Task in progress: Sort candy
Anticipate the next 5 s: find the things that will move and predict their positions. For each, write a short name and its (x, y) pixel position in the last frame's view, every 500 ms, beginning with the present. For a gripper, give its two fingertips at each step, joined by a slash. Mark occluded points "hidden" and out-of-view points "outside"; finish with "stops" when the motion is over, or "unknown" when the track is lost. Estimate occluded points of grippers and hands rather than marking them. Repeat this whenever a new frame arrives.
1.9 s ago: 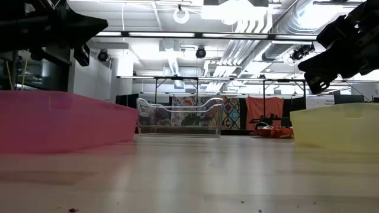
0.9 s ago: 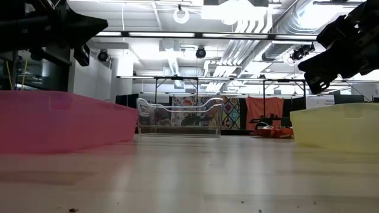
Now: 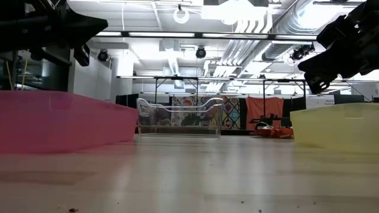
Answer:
robot's left gripper: (107, 24)/(107, 24) (107, 24)/(107, 24) (107, 24)/(107, 24) (108, 20)/(108, 20) outside (124, 52)/(126, 48) (103, 90)/(110, 87) (101, 115)/(103, 116) (98, 130)/(99, 132) (110, 96)/(110, 96) (91, 55)/(91, 55)

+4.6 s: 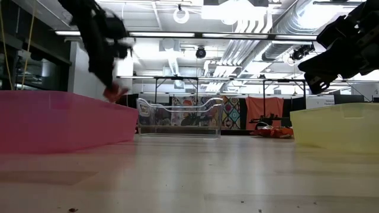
red candy packet: (264, 133) (264, 133) (264, 133) (264, 133) (264, 133) (264, 133) (264, 133) (264, 133) (264, 133) (262, 133) (248, 98)
robot's left gripper: (113, 87)/(113, 87) (86, 54)/(86, 54) (65, 58)/(64, 57) (72, 60)/(63, 48) (159, 20)/(157, 5) (158, 3)/outside outside (128, 22)/(131, 9) (131, 29)/(135, 17) (131, 30)/(135, 18) (130, 6)/outside
robot's right gripper: (300, 70)/(300, 70) (299, 70)/(299, 70) (299, 70)/(299, 70) (299, 70)/(299, 70) (298, 68)/(298, 68) (292, 9)/(292, 9) (264, 43)/(264, 44) (270, 98)/(281, 101) (257, 126)/(269, 129) (261, 137)/(270, 139) (251, 97)/(251, 97)

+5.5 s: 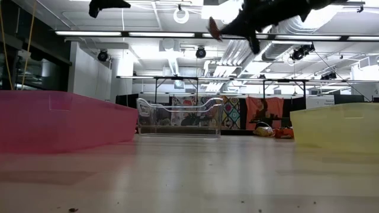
red candy packet: (214, 29) (153, 12) (98, 21) hidden hidden hidden hidden hidden hidden hidden hidden
robot's left gripper: (129, 6)/outside (129, 6)/outside (130, 4)/outside (131, 1)/outside outside outside outside outside outside outside outside
robot's right gripper: (216, 33)/(216, 33) (157, 22)/(157, 22) (104, 36)/(104, 36) (106, 44)/(115, 57) (186, 43)/(187, 55) (263, 50)/(264, 65) (255, 60)/(259, 74) stops

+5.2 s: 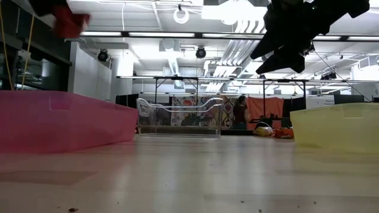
red candy packet: hidden hidden hidden hidden hidden hidden (195, 21) (145, 27) (98, 45) (81, 62) hidden
robot's left gripper: (76, 26)/(76, 26) (90, 52)/(90, 46) (119, 17)/(123, 4) (124, 20)/(128, 6) (124, 20)/(128, 6) outside outside outside outside stops
robot's right gripper: (251, 60)/(257, 73) (245, 50)/(250, 65) outside/(322, 28) outside outside outside (242, 15)/(242, 15) (138, 38)/(138, 39) (83, 45)/(85, 47) (82, 44)/(95, 62) (100, 48)/(111, 63)

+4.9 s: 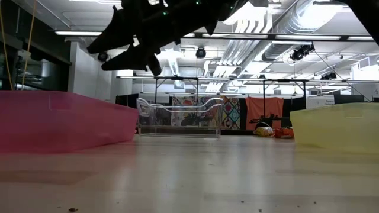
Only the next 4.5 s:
robot's left gripper: outside outside (111, 47)/(119, 43) (96, 89)/(104, 91) (93, 111)/(101, 113) (91, 122)/(100, 123) (99, 117)/(99, 117) (97, 99)/(97, 99) (90, 115)/(98, 115) (89, 125)/(98, 127)
robot's right gripper: (91, 52)/(104, 68) (186, 58)/(190, 66) (236, 46)/(243, 61) (233, 45)/(240, 60) stops

